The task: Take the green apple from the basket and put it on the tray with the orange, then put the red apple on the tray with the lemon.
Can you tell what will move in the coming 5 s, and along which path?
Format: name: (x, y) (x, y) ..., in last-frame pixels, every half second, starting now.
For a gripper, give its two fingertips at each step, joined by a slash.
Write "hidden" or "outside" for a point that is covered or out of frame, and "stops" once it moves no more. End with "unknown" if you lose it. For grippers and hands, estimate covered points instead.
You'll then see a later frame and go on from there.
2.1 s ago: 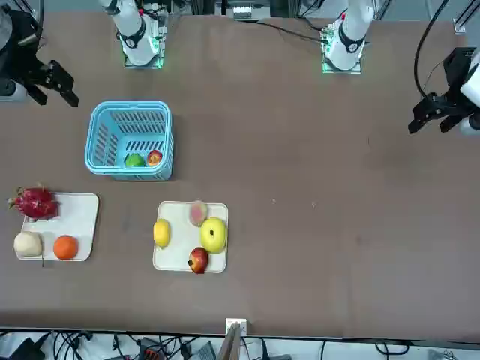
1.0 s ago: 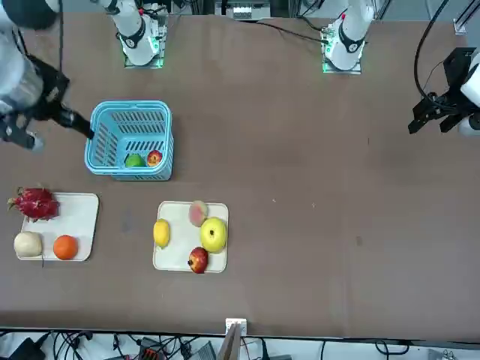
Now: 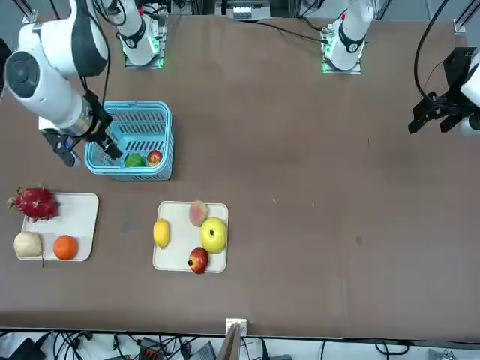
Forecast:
left gripper: (116, 158)/(120, 154) (125, 154)/(128, 149) (131, 156)/(134, 151) (135, 157)/(137, 152) (136, 160)/(138, 154) (138, 163)/(139, 156) stops

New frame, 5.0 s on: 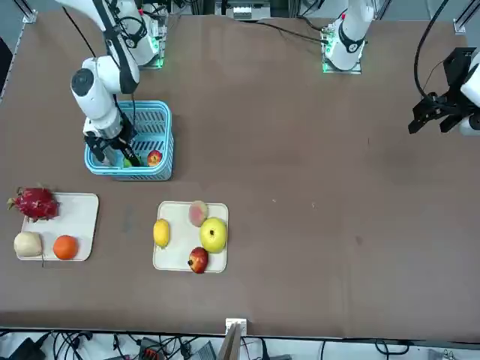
green apple: (133, 160) (125, 144) (104, 129) (77, 150) (60, 190) (63, 211) (70, 214) stops
left gripper: (137, 166)/(138, 159) (130, 149)/(130, 142) (111, 136)/(110, 129) (84, 157)/(83, 149) (67, 195)/(67, 188) (68, 219)/(71, 212) (75, 222)/(78, 216) (75, 218)/(79, 212) (63, 192)/(68, 187) (86, 156)/(89, 150) (109, 151)/(110, 145)

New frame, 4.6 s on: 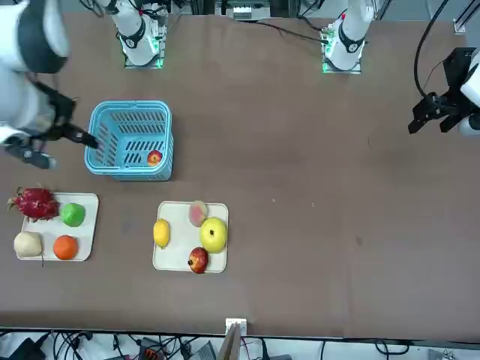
left gripper: (95, 148)/(97, 142) (113, 152)/(115, 146) (131, 157)/(133, 151) (149, 161)/(151, 155) (153, 162)/(155, 156) (155, 163)/(158, 157) stops

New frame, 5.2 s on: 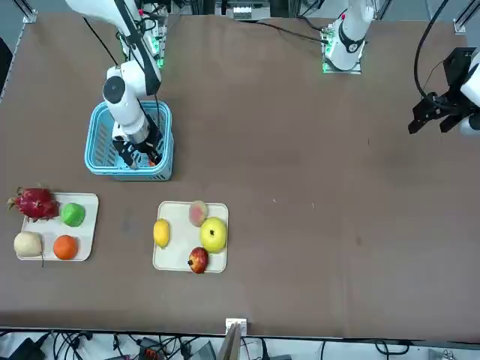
red apple: (155, 158) (155, 158) (152, 155) (143, 144) (129, 127) (120, 130) (126, 157) (149, 193) (163, 210) (171, 214) (177, 217)
left gripper: (157, 164)/(161, 157) (157, 164)/(161, 157) (155, 162)/(158, 154) (148, 152)/(150, 144) (134, 138)/(136, 129) (125, 142)/(127, 133) (131, 169)/(134, 161) (154, 206)/(157, 198) (167, 222)/(171, 215) (175, 226)/(179, 218) (182, 229)/(185, 222)

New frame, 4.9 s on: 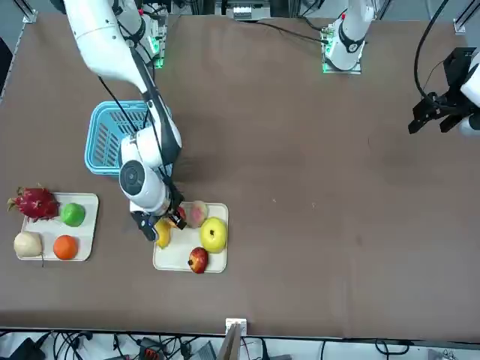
left gripper: (181, 229)/(185, 221) (182, 230)/(186, 222) (182, 230)/(185, 223) (174, 224)/(177, 218) (147, 211)/(152, 205) (101, 183)/(105, 177) (55, 155)/(58, 149) (41, 135)/(45, 129) (41, 117)/(28, 111) (50, 109)/(20, 103) (53, 108)/(23, 103)

